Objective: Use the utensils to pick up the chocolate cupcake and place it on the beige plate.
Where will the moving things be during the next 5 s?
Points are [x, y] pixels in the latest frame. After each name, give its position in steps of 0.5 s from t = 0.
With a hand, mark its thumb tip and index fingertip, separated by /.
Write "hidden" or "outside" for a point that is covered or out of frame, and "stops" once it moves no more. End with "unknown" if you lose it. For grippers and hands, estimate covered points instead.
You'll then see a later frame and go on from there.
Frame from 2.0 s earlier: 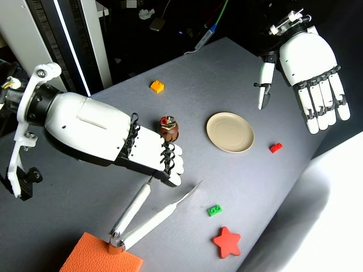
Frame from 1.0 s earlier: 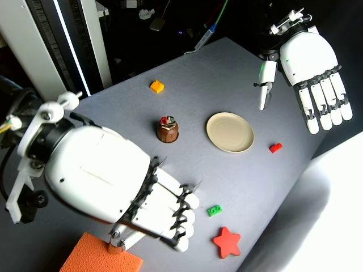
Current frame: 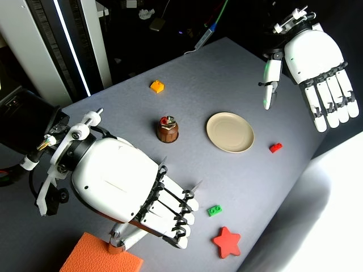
white-handled metal tongs: [146, 212] [146, 212] [146, 212] [146, 212] [146, 212] [148, 211] [148, 210] [147, 209] [146, 207] [143, 204] [143, 204]
left robot hand: [146, 177]/[197, 208] [144, 179]/[195, 209] [141, 184]/[191, 214] [137, 191]/[184, 224] [139, 193]/[187, 227] [140, 195]/[189, 231] [140, 196]/[183, 226] [139, 197]/[175, 220] [138, 196]/[167, 215] [137, 194]/[162, 211] [137, 194]/[160, 210]

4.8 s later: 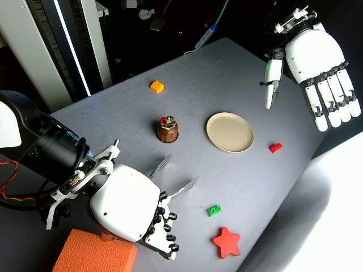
white-handled metal tongs: [143, 204] [142, 203] [136, 203] [135, 201] [135, 200] [135, 197] [136, 189] [135, 186] [132, 179] [128, 170] [123, 151]
left robot hand: [137, 194]/[162, 211] [137, 194]/[157, 209] [132, 194]/[148, 208] [131, 193]/[147, 206] [131, 192]/[147, 205] [131, 188]/[147, 201] [131, 178]/[149, 192] [130, 174]/[150, 188] [127, 167]/[147, 181] [123, 158]/[143, 173] [119, 137]/[138, 154]

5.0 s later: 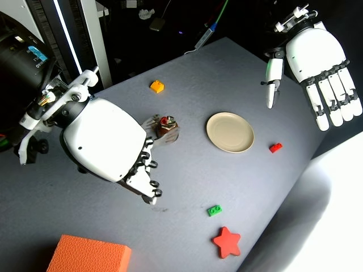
white-handled metal tongs: [123, 151] [129, 142] [132, 143] [135, 144] [137, 144] [137, 144] [136, 143] [136, 139] [159, 137] [187, 135] [210, 133]
chocolate cupcake: [168, 130] [168, 130] [168, 130] [168, 130] [168, 129] [164, 127] [162, 126] [163, 124] hidden hidden hidden
left robot hand: [119, 137]/[138, 154] [125, 128]/[144, 146] [128, 130]/[146, 146] [131, 132]/[149, 147] [134, 133]/[150, 147] [134, 133]/[147, 144] [134, 132]/[145, 142] [134, 129]/[145, 139] [158, 126]/[169, 136] [187, 123]/[198, 134] [210, 121]/[222, 133]
right robot hand: [269, 108]/[325, 130] [269, 108]/[325, 130] [269, 108]/[325, 130] [269, 108]/[325, 130] [269, 108]/[325, 130] [269, 108]/[325, 130] [269, 108]/[325, 130] [269, 108]/[325, 130] [269, 110]/[323, 133] [267, 112]/[322, 136] [266, 114]/[321, 139]

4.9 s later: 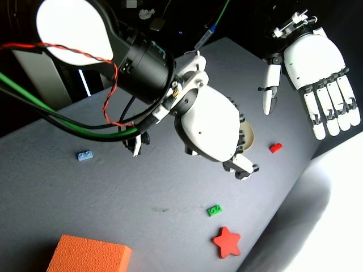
white-handled metal tongs: [210, 133] [208, 135] [206, 137] [202, 139] [204, 140] [205, 142] [210, 142] [217, 144] [224, 143] [225, 143] [218, 147]
chocolate cupcake: hidden hidden hidden [217, 120] [220, 121] [219, 122] [225, 121] [232, 122] [237, 122] [236, 126] [235, 128]
left robot hand: [211, 121]/[222, 132] [208, 124]/[220, 134] [205, 126]/[216, 137] [201, 128]/[213, 138] [203, 129]/[215, 140] [204, 131]/[215, 142] [209, 130]/[220, 141] [217, 133]/[228, 144] [223, 133]/[234, 144] [222, 134]/[238, 144] [215, 137]/[234, 149]
right robot hand: [267, 114]/[321, 139] [265, 116]/[319, 142] [269, 117]/[324, 141] [277, 115]/[334, 138] [283, 115]/[340, 137] [291, 115]/[349, 135] [291, 115]/[350, 137] [295, 114]/[357, 135] [298, 113]/[361, 135] stops

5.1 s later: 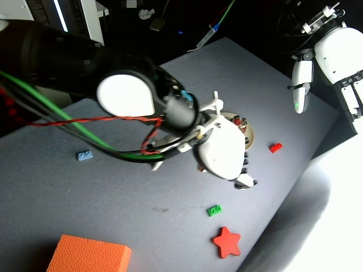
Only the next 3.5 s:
white-handled metal tongs: [217, 147] [184, 138] [168, 142] [151, 146] [140, 149] [149, 151] [156, 153] [159, 151]
left robot hand: [213, 137]/[233, 150] [180, 126]/[200, 138] [163, 130]/[183, 142] [146, 134]/[165, 146] [135, 136]/[156, 150] [147, 130]/[178, 156] [156, 123]/[196, 160] [153, 114]/[195, 156]
right robot hand: [299, 113]/[362, 134] [293, 113]/[354, 134] [292, 113]/[353, 134] [290, 113]/[351, 135] [289, 113]/[350, 135] [288, 112]/[350, 134] [288, 112]/[349, 133] [286, 112]/[347, 134]

